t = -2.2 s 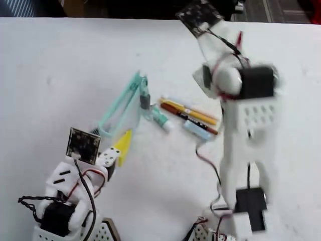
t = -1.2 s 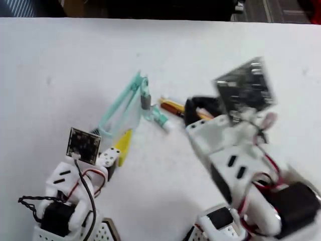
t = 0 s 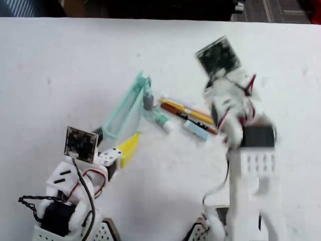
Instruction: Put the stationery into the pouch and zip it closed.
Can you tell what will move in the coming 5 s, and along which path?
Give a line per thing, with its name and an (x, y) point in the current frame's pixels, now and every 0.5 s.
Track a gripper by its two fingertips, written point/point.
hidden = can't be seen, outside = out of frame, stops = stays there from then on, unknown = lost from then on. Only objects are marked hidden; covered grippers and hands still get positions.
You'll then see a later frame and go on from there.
white pen: (189, 107) (189, 107) (189, 107) (189, 107) (190, 106) (194, 100) (210, 69) (199, 60) (163, 69) (140, 67) (117, 77)
right gripper: (209, 84)/(221, 78) (194, 104)/(205, 96) (189, 108)/(198, 100) (187, 109)/(195, 101) (189, 109)/(194, 102) (193, 104)/(198, 99) (209, 78)/(215, 74) (196, 72)/(205, 68) (156, 81)/(169, 75) (132, 75)/(145, 69) (111, 85)/(122, 79)

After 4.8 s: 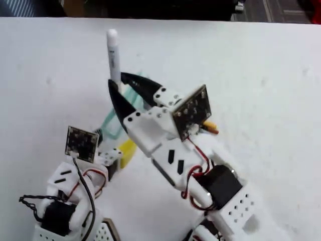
translucent teal zip pouch: (126, 116) (128, 119) (135, 124) (136, 124) (117, 115) (109, 111) (109, 111) (109, 111) (109, 111) (109, 111) (114, 112)
white pen: (117, 73) (116, 81) hidden hidden hidden hidden hidden hidden hidden hidden hidden
yellow pen: (188, 115) (188, 115) (188, 115) hidden (188, 115) (188, 115) (188, 115) (188, 115) (189, 112) (192, 108) (202, 85)
left gripper: (116, 122)/(140, 133) (115, 122)/(140, 133) (113, 124)/(140, 133) (110, 124)/(136, 132) (102, 121)/(118, 126) (99, 120)/(110, 122) (99, 119)/(110, 122) (99, 119)/(110, 122) (99, 119)/(110, 122) (99, 119)/(110, 122) (104, 119)/(118, 124)
right gripper: (110, 79)/(121, 73) (113, 92)/(127, 83) (123, 93)/(149, 73) (149, 74)/(172, 59) (174, 103)/(193, 90) (179, 117)/(195, 106) (180, 117)/(193, 107) (181, 116)/(191, 109) (185, 114)/(193, 108) (190, 110)/(196, 105) (200, 88)/(206, 84)

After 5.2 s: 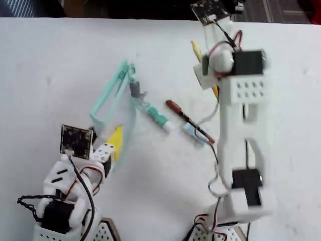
translucent teal zip pouch: (116, 113) (117, 113) (122, 115) (126, 117) (130, 119) (134, 122) (135, 122) (135, 122) (132, 120) (119, 114) (112, 113)
yellow pen: (207, 73) (176, 87) (182, 88) (182, 88) (157, 83) (132, 77) (131, 92) (134, 111) hidden hidden hidden
left gripper: (106, 119)/(122, 125) (107, 120)/(123, 126) (112, 122)/(130, 129) (116, 124)/(136, 133) (119, 125)/(138, 135) (123, 126)/(140, 136) (123, 127)/(140, 137) (123, 127)/(140, 137) (120, 125)/(137, 135) (107, 122)/(127, 129) (100, 120)/(120, 125)
right gripper: (205, 77)/(211, 73) (173, 93)/(182, 88) (176, 92)/(187, 87) (174, 90)/(186, 84) (148, 84)/(160, 77) (123, 77)/(135, 70) (120, 89)/(136, 77) (122, 106)/(143, 87) (144, 89)/(172, 69) (187, 87)/(210, 78) (180, 120)/(196, 108)

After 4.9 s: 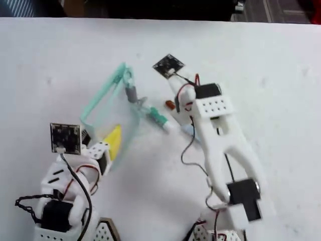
translucent teal zip pouch: (112, 113) (112, 113) (112, 113) (113, 114) (118, 113) (118, 113) (118, 113) (120, 114) (127, 118) (135, 122) (138, 123)
brown and black marker: (190, 122) (191, 122) (193, 122) (195, 114) (203, 94) (204, 102) (221, 117) (207, 111) (178, 102) (149, 93) (134, 88)
left gripper: (100, 120)/(120, 125) (100, 120)/(120, 125) (100, 120)/(120, 125) (102, 121)/(122, 126) (107, 122)/(127, 128) (107, 122)/(127, 128) (107, 122)/(127, 128) (109, 122)/(129, 128) (115, 124)/(134, 132) (122, 126)/(140, 136) (125, 127)/(142, 138)
right gripper: (179, 119)/(196, 107) (183, 121)/(195, 112) (188, 119)/(193, 115) (190, 111)/(195, 108) (197, 90)/(204, 87) (195, 99)/(205, 95) (213, 114)/(227, 112) (200, 107)/(213, 106) (170, 98)/(183, 96) (141, 89)/(154, 85) (126, 85)/(137, 80)

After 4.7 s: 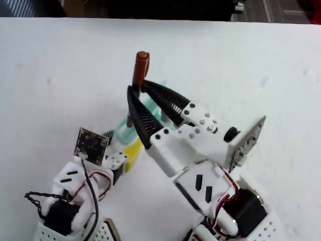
translucent teal zip pouch: (138, 123) (138, 123) (132, 121) (112, 114) (98, 110) (92, 109) (96, 109) (106, 110) (127, 114) (137, 115) (136, 117)
yellow pen: hidden hidden hidden hidden (101, 135) (98, 134) (100, 134) (103, 136) (114, 140) hidden hidden
brown and black marker: (137, 89) (132, 88) hidden hidden (102, 131) (99, 129) (100, 130) (103, 132) (115, 136) hidden hidden
green and white glue stick: (160, 119) hidden (160, 119) (160, 119) (160, 119) hidden (163, 116) (172, 106) (185, 88) (178, 82) (155, 93)
left gripper: (125, 127)/(142, 138) (125, 127)/(142, 138) (118, 124)/(136, 133) (98, 118)/(118, 120) (82, 116)/(102, 114) (75, 116)/(93, 114) (81, 117)/(99, 115) (94, 118)/(114, 118) (111, 121)/(133, 123) (120, 124)/(140, 128) (121, 126)/(142, 131)
right gripper: (129, 86)/(142, 81) (123, 91)/(139, 81) (132, 102)/(162, 81) (160, 88)/(186, 75) (164, 105)/(184, 94) (155, 122)/(169, 111) (158, 118)/(169, 110) (167, 108)/(176, 102) (179, 90)/(190, 85) (169, 84)/(184, 78) (145, 94)/(161, 85)

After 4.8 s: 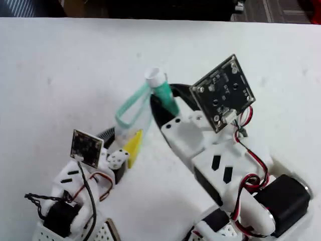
translucent teal zip pouch: (138, 117) (133, 118) (128, 119) (127, 119) (129, 119) (126, 119) (113, 116) stops
green and white glue stick: (163, 93) (144, 93) (125, 93) hidden hidden hidden hidden hidden hidden hidden hidden
left gripper: (121, 126)/(142, 130) (121, 126)/(143, 132) (120, 126)/(143, 134) (119, 126)/(144, 134) (119, 126)/(144, 134) (114, 124)/(139, 130) (101, 119)/(127, 122) stops
right gripper: (152, 94)/(169, 85) (134, 94)/(149, 85) (116, 94)/(129, 84) (123, 90)/(141, 79) (148, 85)/(174, 71) (170, 96)/(197, 82) (187, 133)/(205, 122) (186, 137)/(202, 127) (187, 137)/(199, 130) stops

